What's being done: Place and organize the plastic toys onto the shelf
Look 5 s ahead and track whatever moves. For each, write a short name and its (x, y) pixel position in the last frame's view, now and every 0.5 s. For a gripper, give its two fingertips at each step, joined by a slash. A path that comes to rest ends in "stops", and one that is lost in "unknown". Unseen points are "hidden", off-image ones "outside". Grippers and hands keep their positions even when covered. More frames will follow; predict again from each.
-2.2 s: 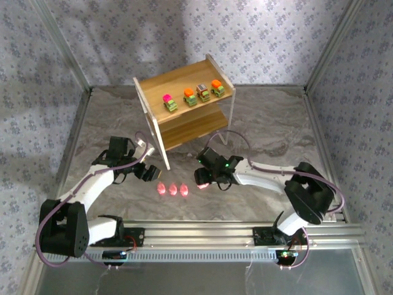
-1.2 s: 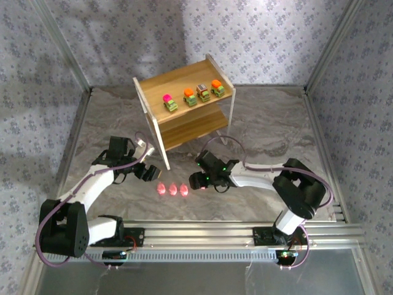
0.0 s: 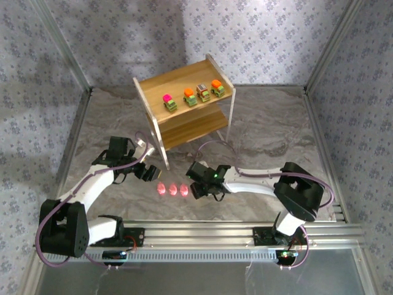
robot's right gripper: (197, 190)/(209, 185) (196, 193)/(207, 186) (197, 194)/(206, 188) (198, 193)/(204, 188) (198, 190)/(204, 187) (195, 178)/(201, 175) (189, 158)/(196, 156) (180, 151)/(187, 149) (178, 146)/(185, 144) (173, 145)/(181, 143) (173, 145)/(180, 143)

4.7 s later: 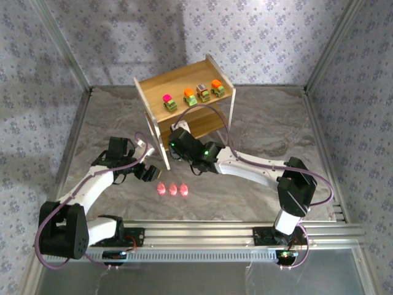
robot's right gripper: (173, 145)/(180, 143) (173, 144)/(180, 142) (169, 142)/(177, 139) (170, 142)/(178, 139) (170, 141)/(178, 139) (168, 141)/(180, 137) (172, 144)/(184, 139) (179, 164)/(192, 159) (184, 195)/(196, 190) (180, 197)/(194, 193) (179, 197)/(192, 193)

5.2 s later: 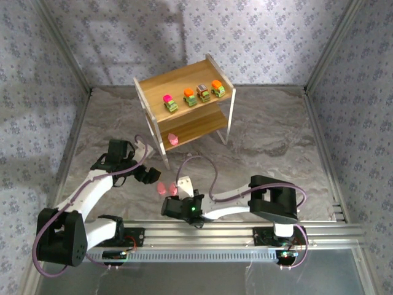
robot's right gripper: (178, 196)/(191, 193) (181, 195)/(192, 192) (181, 193)/(191, 191) (180, 192)/(188, 190) (184, 191)/(190, 190) (186, 188)/(193, 186) (193, 170)/(199, 168) (193, 156)/(198, 153) (187, 143)/(192, 141) (185, 139)/(191, 136) (183, 136)/(188, 134)

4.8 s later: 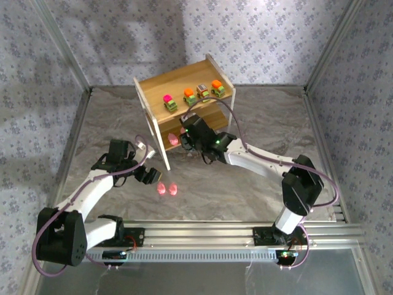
robot's right gripper: (184, 137)/(189, 135) (183, 136)/(189, 133) (183, 135)/(190, 133) (183, 135)/(191, 132) (182, 136)/(192, 132) (188, 157)/(198, 152) (177, 190)/(189, 182) (172, 203)/(184, 194) (171, 197)/(183, 190) (176, 194)/(187, 187) (179, 198)/(189, 190)

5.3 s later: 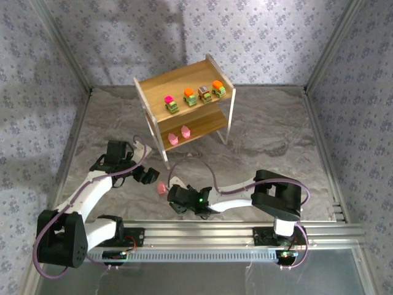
robot's right gripper: (175, 202)/(184, 193) (172, 198)/(181, 191) (171, 195)/(179, 190) (177, 191)/(183, 188) (174, 195)/(184, 188) (171, 194)/(180, 187) (170, 190)/(178, 186) (175, 186)/(181, 183) (179, 184)/(185, 180) (191, 166)/(198, 162) (198, 151)/(205, 147)

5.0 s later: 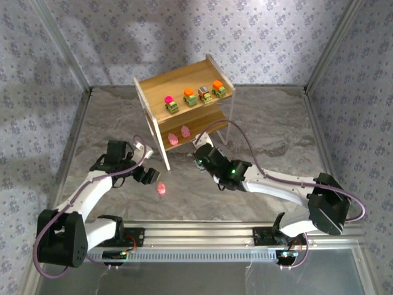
robot's left gripper: (144, 162)/(158, 173) (144, 162)/(158, 173) (144, 162)/(158, 173) (143, 162)/(158, 172) (143, 162)/(158, 172) (143, 162)/(157, 172) (143, 162)/(157, 172) (143, 162)/(157, 172) (142, 162)/(157, 172) (138, 160)/(153, 169) (134, 152)/(150, 162)
robot's right gripper: (198, 151)/(205, 148) (202, 142)/(209, 139) (199, 133)/(205, 130) (196, 130)/(203, 127) (196, 129)/(203, 126) (193, 128)/(202, 124) (193, 129)/(203, 124) (196, 128)/(206, 124) (194, 148)/(206, 141) (176, 182)/(190, 173) (159, 198)/(172, 188)

